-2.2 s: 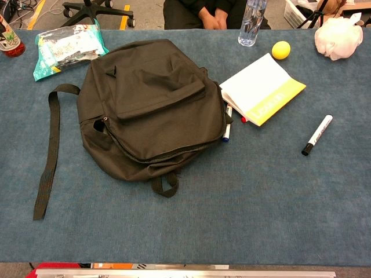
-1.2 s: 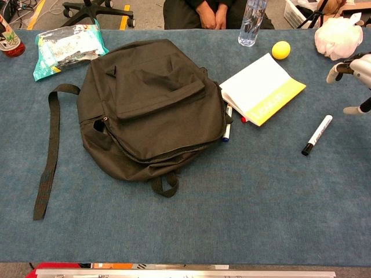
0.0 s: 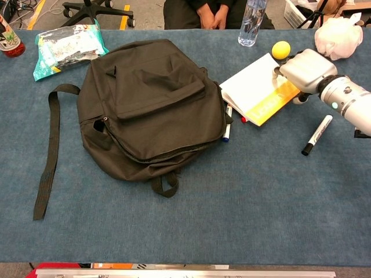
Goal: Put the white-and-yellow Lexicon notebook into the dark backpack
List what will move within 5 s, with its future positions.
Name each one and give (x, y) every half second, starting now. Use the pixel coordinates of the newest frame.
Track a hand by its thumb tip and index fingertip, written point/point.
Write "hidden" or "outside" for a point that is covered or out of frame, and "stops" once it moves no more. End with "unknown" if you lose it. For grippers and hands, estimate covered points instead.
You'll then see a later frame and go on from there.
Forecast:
white-and-yellow Lexicon notebook: (263, 89) (256, 88) (242, 82) (236, 78) (238, 77) (254, 61) (293, 34) (328, 15) (349, 2) (355, 2) (358, 2)
left robot hand: outside outside outside outside outside outside outside outside (81, 164)/(114, 131) (103, 164)/(135, 132) (120, 156)/(145, 128)
right robot hand: (293, 100)/(275, 78) (285, 95)/(269, 80) (273, 82)/(263, 74) (268, 75)/(262, 69) (269, 73)/(267, 68) (282, 62)/(281, 55) (320, 36)/(319, 25) outside outside outside outside

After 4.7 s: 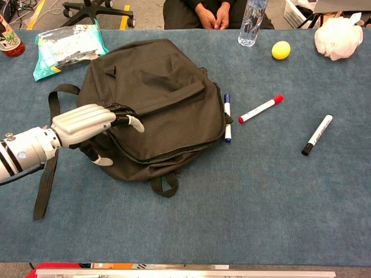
white-and-yellow Lexicon notebook: (356, 2) (359, 2) (359, 1) (360, 0) (349, 9) (312, 40) (270, 76) (227, 92) (192, 99) (173, 101) (158, 108)
dark backpack: (151, 110) (151, 110) (152, 111) (153, 111) (152, 111) (149, 109) (147, 108) (147, 107) (145, 104) (143, 106) (141, 106)
left robot hand: (111, 163)/(143, 131) (127, 149)/(148, 126) (141, 151)/(155, 141) (142, 138)/(151, 133) (131, 115)/(136, 106) (106, 85)/(110, 68) (98, 72)/(101, 51) (95, 68)/(99, 47) (90, 61)/(96, 35) (88, 58)/(96, 32) (91, 56)/(96, 30)
right robot hand: outside outside outside outside outside (327, 72)/(335, 60) (294, 91)/(299, 80) (246, 105)/(249, 96) (213, 113)/(213, 106) (189, 116)/(187, 110) (172, 125)/(169, 119)

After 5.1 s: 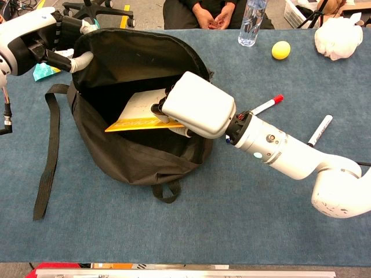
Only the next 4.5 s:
white-and-yellow Lexicon notebook: (155, 110) (152, 96) (144, 97) (146, 103) (151, 108) (155, 112) (157, 117) hidden hidden hidden
dark backpack: (141, 106) (140, 108) (139, 110) (139, 110) (138, 110) (138, 112) (141, 115) (146, 118) stops
left robot hand: (92, 55)/(96, 30) (88, 60)/(96, 31) (89, 61)/(96, 33) (85, 62)/(90, 37) (78, 61)/(82, 35) (76, 63)/(79, 39) (78, 81)/(88, 49) (82, 113)/(104, 64) (71, 100)/(84, 43) (7, 92)/(9, 44)
right robot hand: (169, 127)/(166, 121) (171, 108)/(168, 101) (159, 112)/(151, 103) (161, 113)/(155, 105) (172, 127)/(128, 84) (185, 141)/(143, 92) (223, 144)/(189, 100) (283, 129)/(259, 89) (336, 104)/(321, 63) outside
human hand on the right: (216, 21)/(219, 28) (218, 20)/(217, 28) (220, 14)/(219, 21) outside outside outside outside outside outside outside

